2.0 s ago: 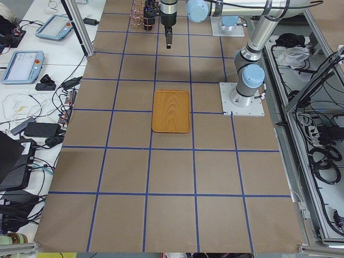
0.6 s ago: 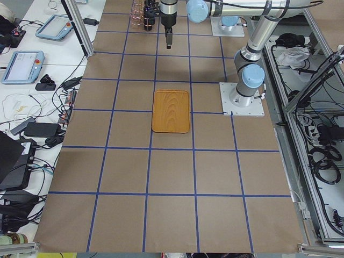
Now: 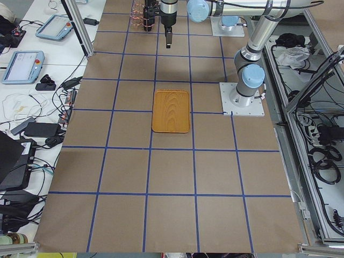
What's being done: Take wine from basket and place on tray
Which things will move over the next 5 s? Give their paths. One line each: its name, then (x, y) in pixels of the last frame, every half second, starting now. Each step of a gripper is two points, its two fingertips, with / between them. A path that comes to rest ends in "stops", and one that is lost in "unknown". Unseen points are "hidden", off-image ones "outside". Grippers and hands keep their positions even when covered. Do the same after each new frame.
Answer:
dark wine bottle: hidden hidden hidden hidden (170, 37) (166, 41) (164, 44) stops
robot's left gripper: (168, 48)/(167, 38) (169, 48)/(167, 38) (169, 48)/(167, 38) (168, 48)/(167, 38) (167, 50)/(166, 39) (167, 51)/(166, 40) (168, 52)/(166, 41) (168, 52)/(166, 41) (168, 55)/(167, 45) stops
robot's right gripper: outside outside outside (174, 9)/(176, 7) (172, 26)/(174, 24) (169, 32)/(171, 29) (165, 33)/(167, 30) (166, 33)/(167, 31) (165, 34)/(167, 31) (162, 35)/(166, 28) (156, 15)/(159, 8)

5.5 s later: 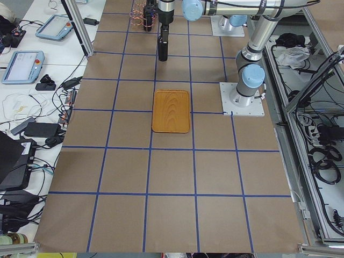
dark wine bottle: (163, 45) (163, 45) (163, 45) (163, 45) (163, 45) (163, 45) (163, 45) (163, 45) (163, 45) (162, 46) (159, 55)
robot's left gripper: (165, 47)/(165, 37) (163, 35)/(165, 26) (159, 33)/(162, 23) (157, 37)/(161, 28) (159, 38)/(162, 31) (159, 39)/(162, 32) (160, 38)/(162, 33) (161, 37)/(162, 34) (161, 37)/(163, 34) (161, 36)/(163, 33) (157, 42)/(158, 39)

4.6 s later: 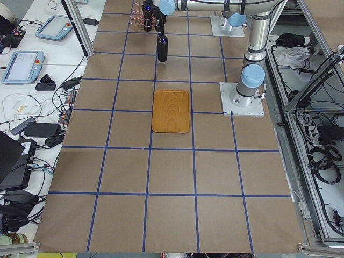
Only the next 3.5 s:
dark wine bottle: (162, 46) (158, 58) (157, 70) (161, 83) (165, 96) (169, 100) stops
robot's left gripper: (161, 37)/(162, 34) (155, 45)/(157, 42) (154, 62)/(155, 58) (161, 81)/(162, 77) (163, 91)/(164, 86) (164, 92)/(165, 87) (162, 88)/(164, 75) (160, 62)/(160, 50)

